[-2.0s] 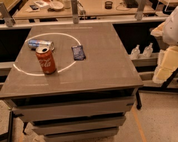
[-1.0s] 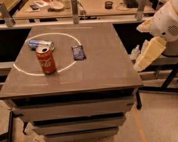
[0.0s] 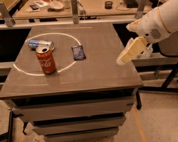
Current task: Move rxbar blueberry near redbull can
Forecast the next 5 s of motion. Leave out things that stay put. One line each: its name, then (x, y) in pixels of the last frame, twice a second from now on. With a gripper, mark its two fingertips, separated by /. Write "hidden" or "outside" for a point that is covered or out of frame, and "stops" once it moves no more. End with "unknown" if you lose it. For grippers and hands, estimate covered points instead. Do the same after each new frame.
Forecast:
robot gripper: (119, 63)/(127, 27) (114, 63)/(124, 29) (108, 63)/(121, 31) (102, 62)/(115, 32) (98, 63)/(111, 34) (93, 62)/(104, 35) (88, 61)/(98, 35) (87, 61)/(97, 35) (84, 60)/(95, 35) (80, 59)/(93, 36) (76, 60)/(89, 37)

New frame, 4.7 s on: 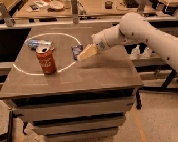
dark blue rxbar blueberry bar: (79, 53) (79, 53) (78, 53) (78, 53) (78, 52) (76, 51) (76, 47) (72, 42) (65, 39) (58, 38) (55, 40)
robot gripper: (79, 59)/(92, 36) (75, 60)/(87, 38) (74, 60)/(84, 40) (74, 58)/(81, 42) (74, 57)/(79, 44) (74, 55)/(76, 45) (74, 48)/(74, 44) (69, 41)/(70, 39) (63, 38)/(63, 36) (56, 36)/(57, 34) (53, 38)/(53, 35)

